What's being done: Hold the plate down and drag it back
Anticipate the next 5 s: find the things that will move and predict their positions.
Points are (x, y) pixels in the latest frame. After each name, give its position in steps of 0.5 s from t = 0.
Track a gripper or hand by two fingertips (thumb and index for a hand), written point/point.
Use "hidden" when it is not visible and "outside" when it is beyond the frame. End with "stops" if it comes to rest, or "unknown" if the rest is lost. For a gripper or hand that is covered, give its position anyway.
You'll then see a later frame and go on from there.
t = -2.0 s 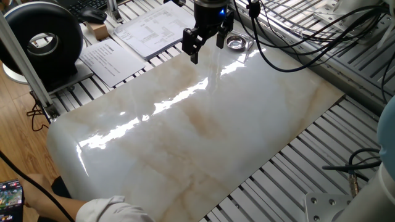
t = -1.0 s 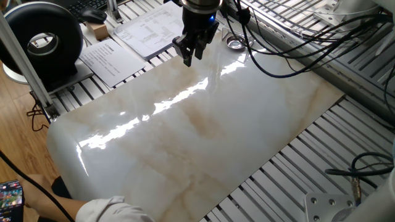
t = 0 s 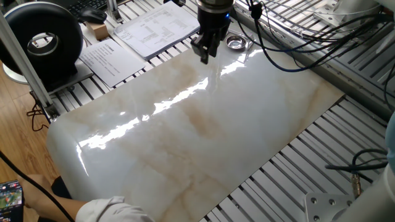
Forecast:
gripper: (204, 62)/(212, 56) (214, 54)/(221, 47) (217, 48)/(223, 41) (219, 41)/(225, 34) (222, 39)/(228, 33) (226, 38)/(231, 31) (226, 40)/(231, 33) (224, 42)/(230, 36) (226, 45)/(231, 40) (230, 46)/(235, 41) (232, 45)/(236, 40)

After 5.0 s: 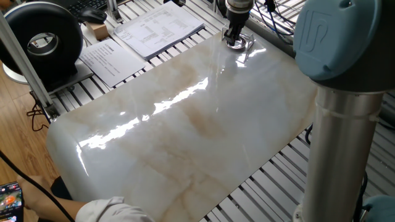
gripper: (232, 45)/(236, 40) (232, 47)/(236, 41) (231, 49)/(235, 43) (230, 49)/(233, 45) (229, 49)/(232, 45) (228, 49)/(232, 44) (229, 50)/(232, 45) (229, 49)/(233, 44) (229, 50)/(232, 45) stops

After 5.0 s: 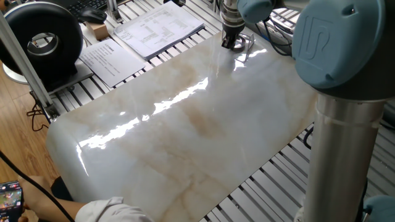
small round steel dish: (236, 43) (235, 43) (231, 46) (226, 51) (221, 56) (217, 58) (215, 59) (214, 62) (212, 68) (210, 72) (205, 78)
gripper: (232, 47)/(232, 47) (229, 48)/(229, 48) (225, 50)/(225, 50) (220, 53)/(220, 52) (213, 58)/(214, 58) (211, 59)/(211, 59) (209, 60)/(209, 60) (207, 61)/(207, 61) (204, 66)/(204, 66) (202, 70)/(202, 70) (197, 75)/(197, 75)

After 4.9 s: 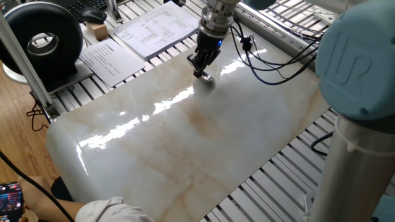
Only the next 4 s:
small round steel dish: (205, 77) (204, 80) (198, 86) (193, 92) (190, 97) (187, 103) (185, 106) stops
human hand: (19, 178)/(14, 184) (19, 179)/(14, 184) (19, 179)/(14, 184) (19, 179)/(14, 184) (18, 179)/(14, 184) (18, 179)/(14, 184) (18, 179)/(14, 184) (17, 178)/(13, 184) (30, 173)/(32, 167)
gripper: (197, 75)/(197, 75) (196, 76)/(197, 76) (188, 85)/(188, 85) (186, 88)/(187, 88) (180, 96)/(180, 96) (177, 104)/(179, 103) (173, 108)/(181, 105) (170, 107)/(180, 102) (190, 95)/(190, 95)

